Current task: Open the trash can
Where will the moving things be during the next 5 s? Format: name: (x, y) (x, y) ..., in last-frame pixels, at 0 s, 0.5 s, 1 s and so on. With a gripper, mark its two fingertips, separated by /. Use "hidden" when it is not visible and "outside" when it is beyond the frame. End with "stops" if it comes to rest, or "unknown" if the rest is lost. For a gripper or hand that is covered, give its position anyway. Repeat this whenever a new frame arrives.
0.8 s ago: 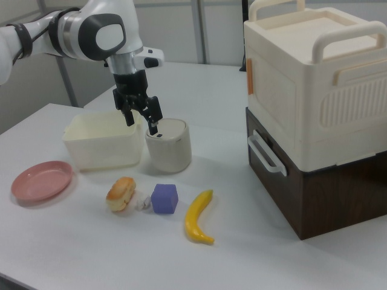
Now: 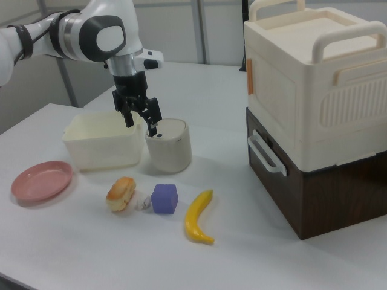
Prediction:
small white trash can: (169, 146) (169, 146) (169, 146) (169, 146) (169, 146) (169, 146) (169, 146) (170, 144) (170, 141) (170, 138) (170, 136)
gripper: (154, 135)/(133, 127) (154, 138)/(133, 131) (150, 144)/(130, 137) (142, 156)/(120, 150) (139, 160)/(119, 155) (150, 136)/(148, 135) (167, 129)/(166, 128) (168, 127)/(167, 127) (151, 131)/(142, 129) (149, 130)/(125, 123) (149, 132)/(125, 127)

